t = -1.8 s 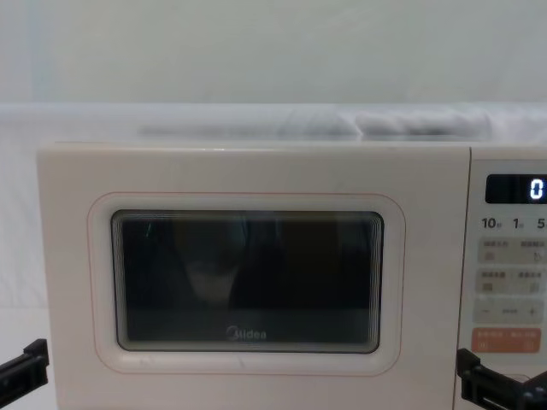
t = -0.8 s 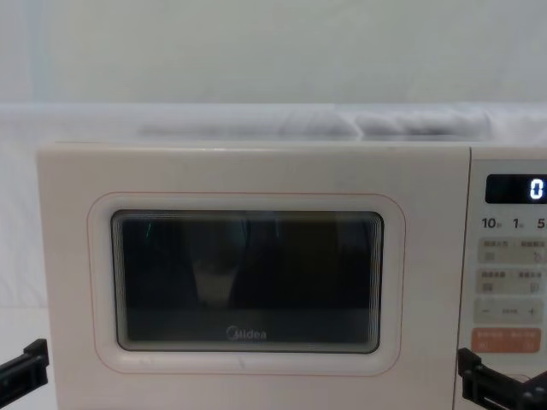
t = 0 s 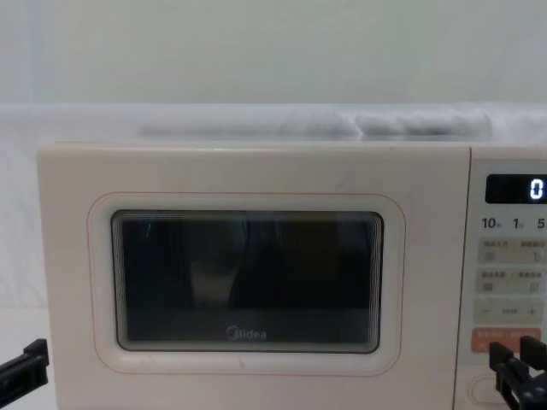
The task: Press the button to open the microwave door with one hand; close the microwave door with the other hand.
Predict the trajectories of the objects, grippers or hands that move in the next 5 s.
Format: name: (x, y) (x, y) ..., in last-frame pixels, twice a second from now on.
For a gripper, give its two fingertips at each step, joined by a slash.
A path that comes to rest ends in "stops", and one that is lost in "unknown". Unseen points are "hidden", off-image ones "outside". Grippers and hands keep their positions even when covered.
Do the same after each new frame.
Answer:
right gripper: (496, 355)/(526, 349) (510, 355)/(521, 354) (513, 366)/(524, 365) (516, 377)/(527, 376) (511, 387)/(522, 386) (502, 387)/(513, 386) (493, 390)/(504, 389) (493, 391)/(504, 390) (496, 392)/(506, 392) (494, 390)/(504, 390) (489, 388)/(500, 388)

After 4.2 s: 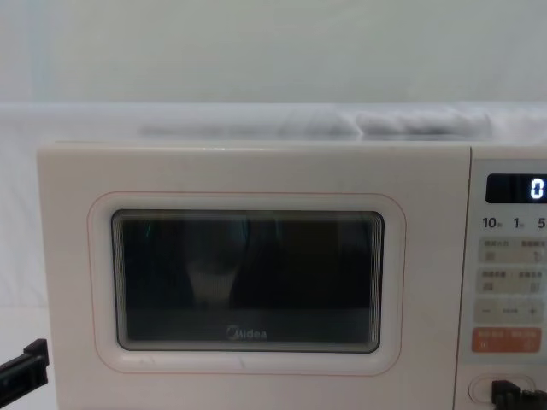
cream microwave door: (254, 280) (252, 282) (250, 284) (230, 286) (140, 285) (50, 285) (33, 285) stops
right gripper: (497, 392)/(507, 392) (492, 389)/(502, 389) (487, 387)/(498, 387) (483, 384)/(494, 384) (485, 384)/(496, 384) (486, 384)/(497, 384) (492, 388)/(503, 388) (498, 395)/(509, 395) (506, 378)/(517, 377) (537, 358)/(545, 357) (523, 359)/(545, 357)

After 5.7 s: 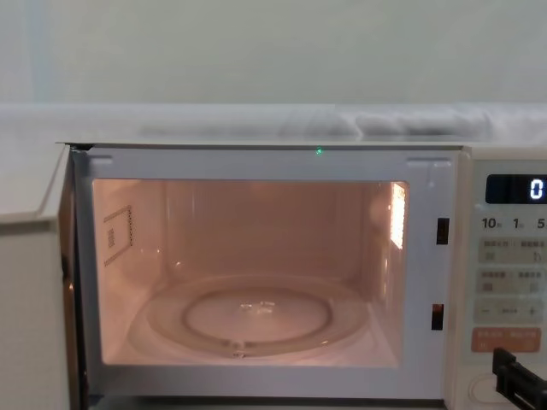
cream microwave door: (33, 285) (33, 285) (33, 285) (33, 285) (33, 285) (33, 285) (33, 285) (61, 286) (167, 289) (190, 290) (218, 288)
left gripper: outside outside outside outside outside outside outside (20, 172)/(16, 168) (43, 182)/(39, 178) (94, 189)/(89, 184) (143, 205)/(135, 201)
right gripper: (498, 361)/(545, 358) (485, 364)/(545, 360) stops

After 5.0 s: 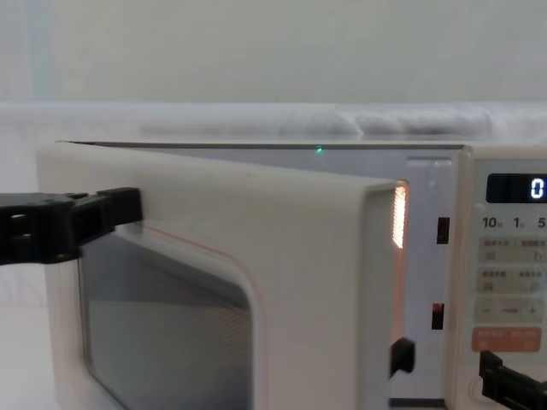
cream microwave door: (216, 288) (240, 286) (253, 285) (260, 284) (262, 283) (263, 283) (264, 282) (265, 282) (267, 281) (265, 281) (262, 280)
left gripper: (139, 206)/(132, 202) (191, 198)/(182, 194) (234, 201)/(223, 198) (258, 200)/(246, 197) (249, 193)/(237, 191) (239, 185)/(228, 184) (240, 188)/(229, 186) (261, 184)/(249, 183) (306, 180)/(294, 177) (340, 192)/(328, 191) (338, 182)/(325, 181)
right gripper: (485, 364)/(545, 360) (485, 364)/(545, 360) (485, 364)/(545, 360) (485, 364)/(545, 360) (485, 364)/(545, 360) (490, 337)/(545, 333) (509, 335)/(545, 331) (521, 347)/(545, 344) stops

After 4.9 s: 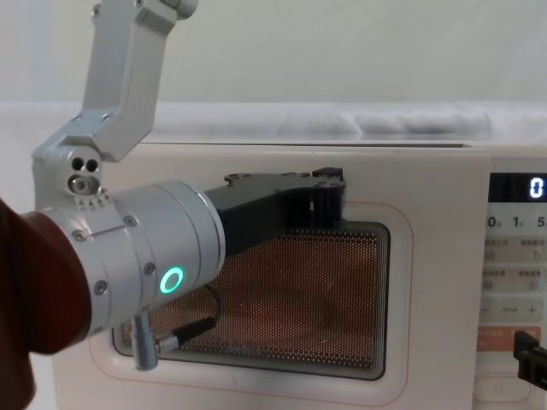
left gripper: (338, 182)/(326, 181) (336, 180)/(323, 179) (332, 179)/(320, 178) (326, 181)/(313, 180) (338, 179)/(325, 179) (310, 181)/(297, 179) (181, 230)/(168, 228) (73, 278)/(59, 275) outside outside outside

